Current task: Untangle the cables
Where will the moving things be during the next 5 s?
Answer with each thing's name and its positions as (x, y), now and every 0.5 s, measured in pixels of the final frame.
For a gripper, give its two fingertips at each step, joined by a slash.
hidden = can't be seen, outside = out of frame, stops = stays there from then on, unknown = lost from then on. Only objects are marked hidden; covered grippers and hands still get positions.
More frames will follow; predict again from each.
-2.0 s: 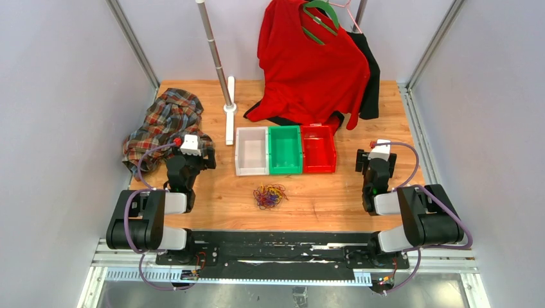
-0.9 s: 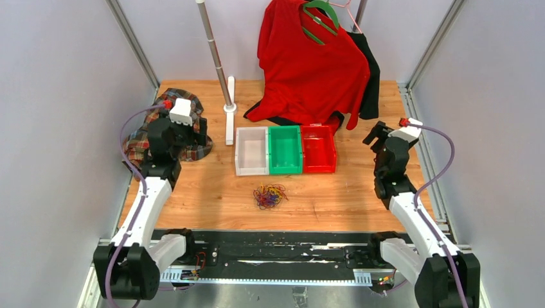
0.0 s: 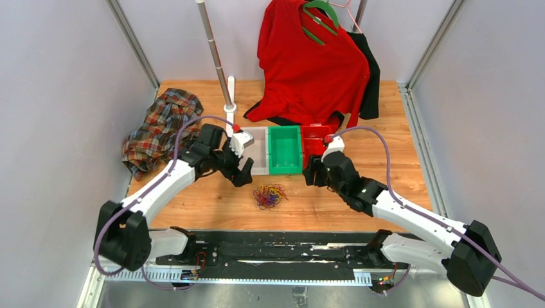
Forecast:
multicoloured cable bundle: (270, 196) (270, 196) (270, 195) (268, 194) (263, 191) (260, 191) (259, 193) (252, 200) (257, 187) (258, 190) (245, 175)
thin purple cable: (269, 197) (269, 197) (269, 197) (267, 195) (263, 192) (260, 192) (258, 193) (253, 197) (260, 184) (257, 189) (247, 172)
robot's left gripper: (239, 166)/(252, 180) (250, 182)/(258, 192) (255, 193)/(256, 193) (256, 183)/(256, 183) (256, 179)/(256, 179) (256, 180)/(256, 180) (256, 180)/(256, 180) (256, 175)/(256, 175) (249, 159)/(249, 159) (245, 162)/(245, 162) (242, 163)/(242, 163)
robot's right gripper: (304, 171)/(317, 169) (305, 181)/(316, 179) (302, 184)/(310, 182) (289, 183)/(301, 179) (265, 183)/(279, 175) (257, 178)/(271, 171) (253, 176)/(267, 170) (247, 180)/(260, 175) (265, 184)/(278, 181) (275, 170)/(290, 165) (249, 170)/(264, 160)

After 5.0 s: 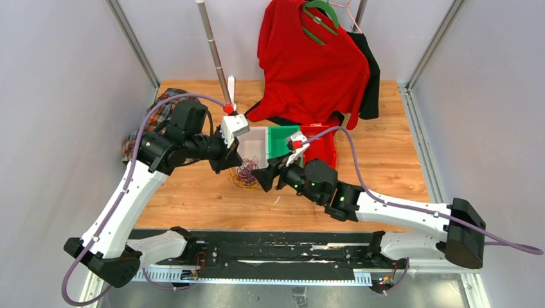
multicoloured cable bundle: (245, 174) (241, 187) (245, 184) (249, 187) (248, 186) (252, 196) (256, 198) (262, 195) (268, 194) stops
thin purple cable: (247, 171) (244, 183) (246, 180) (249, 183) (249, 183) (253, 191) (256, 192) (262, 189) (268, 189) stops
robot's left gripper: (243, 163)/(243, 163) (243, 165)/(243, 165) (244, 167)/(244, 167) (247, 164)/(247, 164) (249, 159)/(249, 159) (245, 147)/(245, 147) (237, 125)/(237, 125) (231, 114)/(231, 114) (237, 139)/(237, 139) (235, 167)/(235, 167) (216, 146)/(216, 146)
robot's right gripper: (252, 170)/(267, 160) (242, 170)/(256, 160) (238, 170)/(252, 161) (236, 170)/(249, 162) (234, 171)/(247, 163) (244, 179)/(257, 173) (252, 176)/(263, 172) (255, 174)/(269, 171) (269, 180)/(277, 179) (273, 181)/(275, 181) (260, 181)/(268, 178)

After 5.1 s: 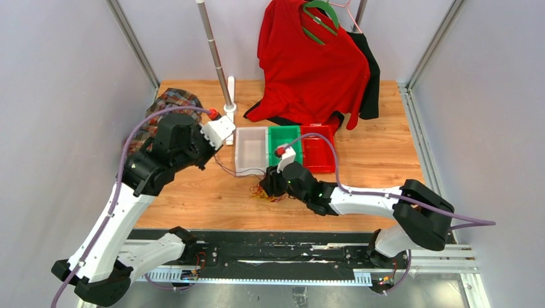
multicoloured cable bundle: (267, 191) (263, 194) (256, 195) (247, 197) (245, 194) (248, 183) (258, 175) (271, 171) (284, 167) (254, 185) (251, 191)
thin purple cable: (267, 186) (264, 189) (257, 190) (248, 191) (246, 188) (248, 179) (258, 172) (271, 168) (284, 163) (255, 181) (251, 186)
robot's left gripper: (215, 147)/(215, 147) (207, 164)/(207, 164) (226, 171)/(233, 189) (239, 182)/(241, 194) (236, 193)/(237, 195) (238, 188)/(238, 188) (227, 184)/(227, 184) (213, 185)/(213, 185) (214, 173)/(222, 195) (243, 160)/(250, 176) (247, 172)/(251, 183)
robot's right gripper: (260, 182)/(268, 179) (262, 193)/(267, 190) (256, 190)/(256, 189) (244, 190)/(245, 190) (240, 191)/(241, 191) (262, 168)/(263, 168) (284, 147)/(284, 146) (307, 134)/(307, 134) (292, 140)/(292, 140) (261, 162)/(261, 161) (249, 169)/(249, 169)

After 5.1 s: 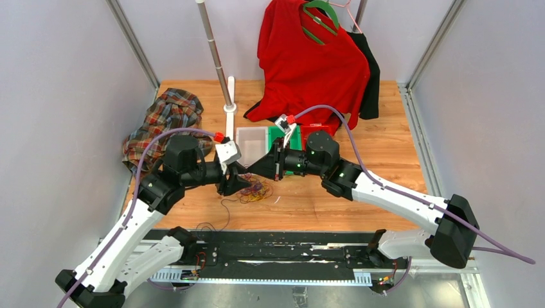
multicoloured cable bundle: (253, 191) (250, 186) (245, 186) (243, 190) (247, 192) (245, 185) (258, 183) (242, 186) (227, 191) (237, 185) (265, 170)
thin purple cable: (253, 186) (250, 182) (246, 180) (244, 184) (247, 185) (248, 175) (255, 168) (243, 171) (231, 175) (238, 162) (260, 131)
robot's left gripper: (248, 172)/(252, 183) (246, 171)/(246, 171) (247, 166)/(247, 166) (247, 165)/(247, 165) (250, 164)/(250, 164) (246, 145)/(246, 145) (237, 138)/(237, 138) (239, 137)/(239, 137) (241, 139)/(241, 139) (241, 129)/(241, 129) (237, 80)/(237, 80)
robot's right gripper: (248, 169)/(248, 169) (252, 166)/(252, 166) (253, 171)/(262, 162) (245, 168)/(258, 157) (236, 167)/(250, 158) (250, 165)/(264, 160) (265, 160)/(280, 156) (244, 166)/(260, 156) (226, 174)/(236, 166) (242, 171)/(253, 167) (277, 160)/(288, 160)

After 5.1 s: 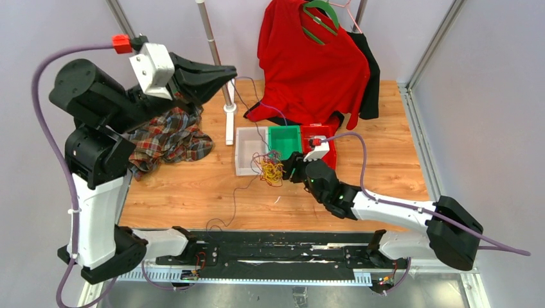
multicoloured cable bundle: (268, 168) (268, 173) (251, 181) (240, 183) (251, 195) (257, 204) stops
thin purple cable: (262, 128) (243, 134) (236, 155) (235, 155) (232, 136) (229, 123) (234, 134) (253, 145) (267, 131) (289, 124) (315, 131)
robot's left gripper: (236, 70)/(236, 70) (227, 46)/(227, 46) (242, 98)/(242, 98) (238, 107)/(238, 107) (229, 89)/(229, 89) (199, 47)/(199, 47) (225, 84)/(225, 84) (245, 121)/(245, 121) (247, 124)/(247, 124) (240, 143)/(245, 155) (223, 158)/(230, 175)
robot's right gripper: (280, 161)/(292, 160) (286, 164)/(300, 162) (262, 153)/(277, 142) (227, 167)/(239, 151) (229, 167)/(234, 162) (247, 183)/(254, 178) (252, 165)/(267, 154) (262, 150)/(277, 134) (239, 151)/(245, 144) (305, 112)/(306, 111) (321, 120)/(321, 120)

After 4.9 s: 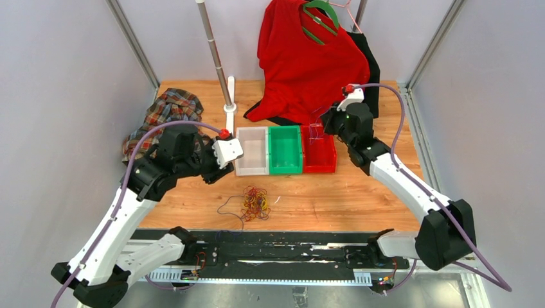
multicoloured cable bundle: (255, 204) (255, 204) (255, 204) (255, 204) (255, 204) (255, 204) (255, 205) (258, 207) (261, 205) (280, 195) (279, 196)
thin purple cable: (316, 128) (313, 136) (318, 143) stops
robot's left gripper: (227, 157)/(232, 170) (219, 166)/(225, 185) (218, 165)/(223, 182) (218, 165)/(222, 179) (219, 166)/(223, 179) (220, 184)/(223, 191) (223, 189)/(225, 198) (233, 196)/(233, 205) (236, 194)/(235, 202) (237, 183)/(237, 183) (243, 164)/(244, 171)
robot's right gripper: (322, 116)/(322, 116) (323, 123)/(324, 123) (329, 135)/(338, 134) (319, 134)/(335, 132) (308, 137)/(321, 136) (277, 166)/(293, 161) (250, 193)/(261, 189) (266, 201)/(267, 201) (273, 196)/(273, 196) (288, 184)/(288, 184) (291, 185)/(291, 184)

